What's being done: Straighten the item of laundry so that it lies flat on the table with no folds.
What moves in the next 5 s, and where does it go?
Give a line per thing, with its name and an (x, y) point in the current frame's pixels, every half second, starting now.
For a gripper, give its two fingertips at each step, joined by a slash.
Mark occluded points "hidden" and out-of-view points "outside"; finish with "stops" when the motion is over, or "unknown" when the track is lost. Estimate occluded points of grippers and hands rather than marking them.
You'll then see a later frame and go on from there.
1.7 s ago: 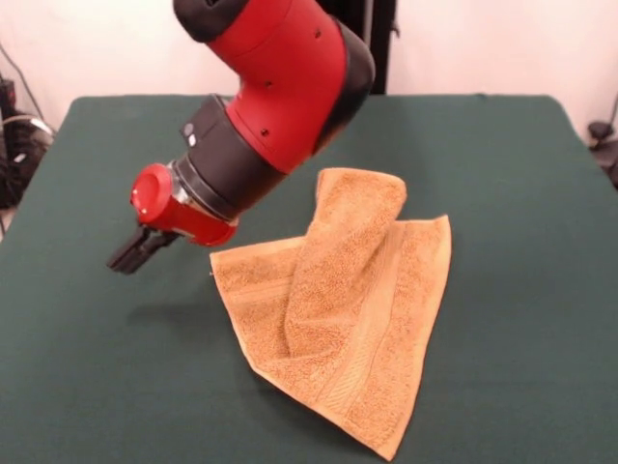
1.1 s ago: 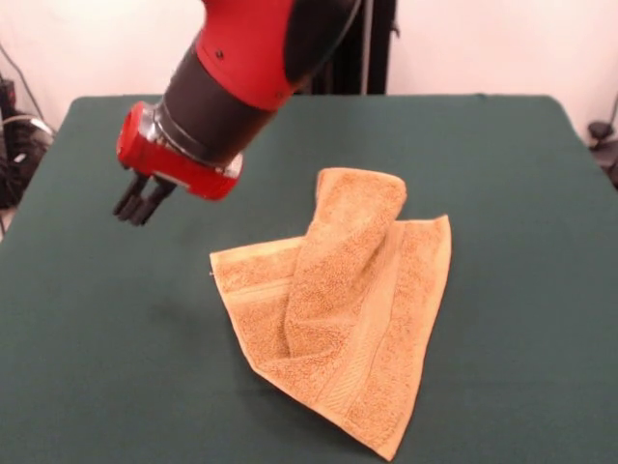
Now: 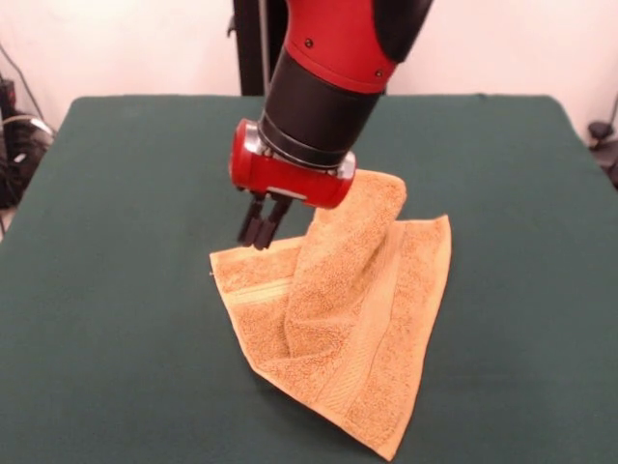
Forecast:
orange towel: (342, 304) (342, 304) (342, 304) (341, 305) (340, 306) (340, 307) (336, 307) (323, 306) (310, 304) stops
gripper: (256, 247)/(256, 247) (268, 251)/(268, 251) (267, 249)/(267, 249) (263, 264)/(263, 264) (253, 282)/(253, 282) (252, 283)/(252, 283) (247, 283)/(247, 283) (207, 286)/(207, 286) (172, 280)/(172, 280) (149, 264)/(149, 264) (124, 230)/(124, 230)

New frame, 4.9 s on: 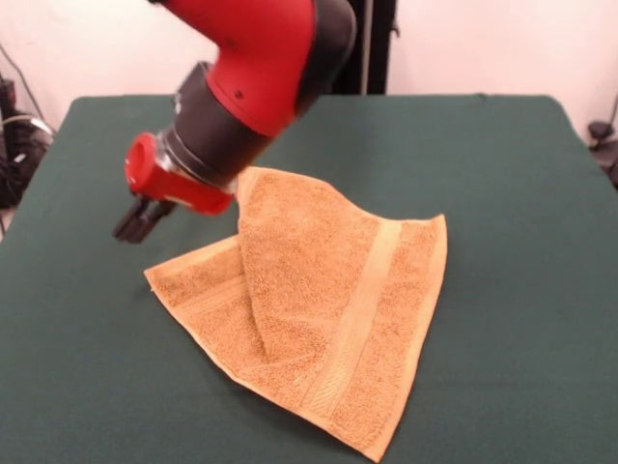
gripper: (130, 241)/(130, 241) (121, 210)/(121, 210) (169, 240)/(169, 240) (241, 252)/(241, 252) (281, 254)/(281, 254) (259, 269)/(259, 269) (212, 263)/(212, 263) (181, 265)/(181, 265) (160, 283)/(160, 283) (165, 285)/(165, 285) (179, 281)/(179, 281)

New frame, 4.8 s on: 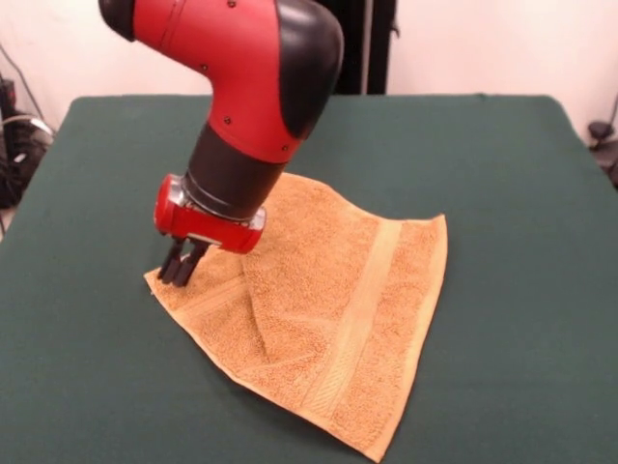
gripper: (177, 285)/(177, 285) (179, 282)/(179, 282) (179, 288)/(179, 288) (161, 299)/(161, 299) (161, 300)/(161, 300) (161, 300)/(161, 300) (159, 301)/(159, 301) (144, 313)/(144, 313) (127, 319)/(127, 319) (126, 271)/(126, 271) (158, 237)/(158, 237)

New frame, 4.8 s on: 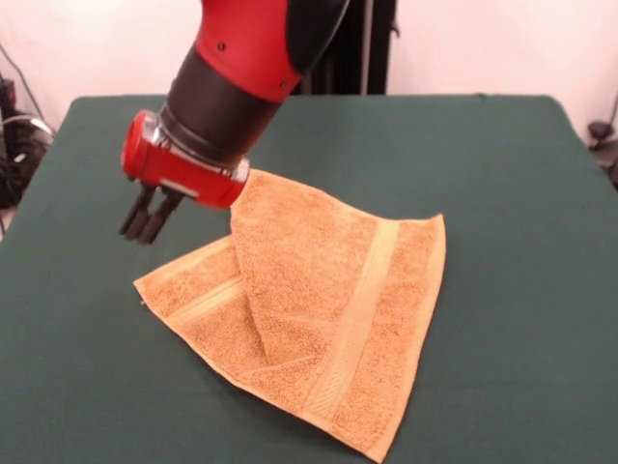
orange towel: (306, 305) (306, 305) (306, 305) (306, 305) (305, 305) (305, 305) (305, 305) (305, 306) (304, 308) (300, 310) (293, 313)
gripper: (133, 251)/(133, 251) (173, 245)/(173, 245) (211, 267)/(211, 267) (239, 280)/(239, 280) (245, 288)/(245, 288) (243, 289)/(243, 289) (231, 288)/(231, 288) (214, 300)/(214, 300) (202, 311)/(202, 311) (200, 313)/(200, 313) (191, 318)/(191, 318)

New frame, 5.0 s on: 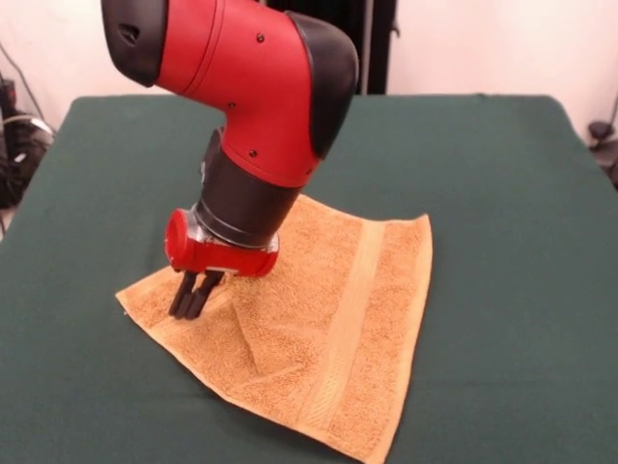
orange towel: (293, 313) (271, 315) stops
gripper: (188, 319)/(188, 319) (117, 319)/(117, 319) (34, 305)/(34, 305) (29, 300)/(29, 300) (89, 292)/(89, 292) (114, 288)/(114, 288) (129, 289)/(129, 289) (140, 289)/(140, 289) (169, 295)/(169, 295) (167, 302)/(167, 302) (163, 304)/(163, 304)

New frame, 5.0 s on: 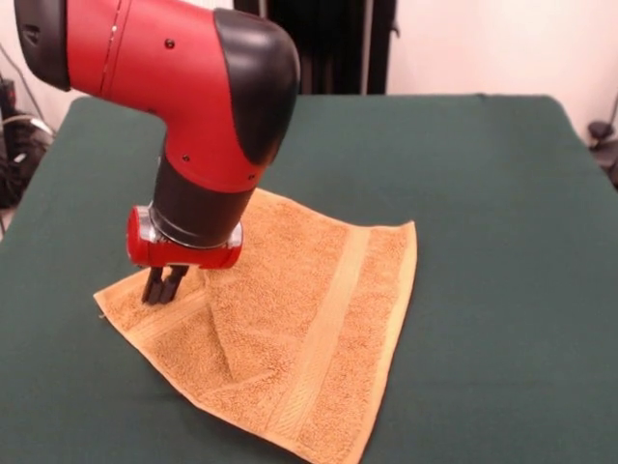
orange towel: (269, 317) (256, 320) (226, 318) stops
gripper: (163, 305)/(163, 305) (146, 304)/(146, 304) (106, 295)/(106, 295) (53, 279)/(53, 279) (17, 252)/(17, 252) (16, 207)/(16, 207) (49, 201)/(49, 201) (106, 203)/(106, 203) (179, 210)/(179, 210) (239, 211)/(239, 211) (239, 223)/(239, 223)

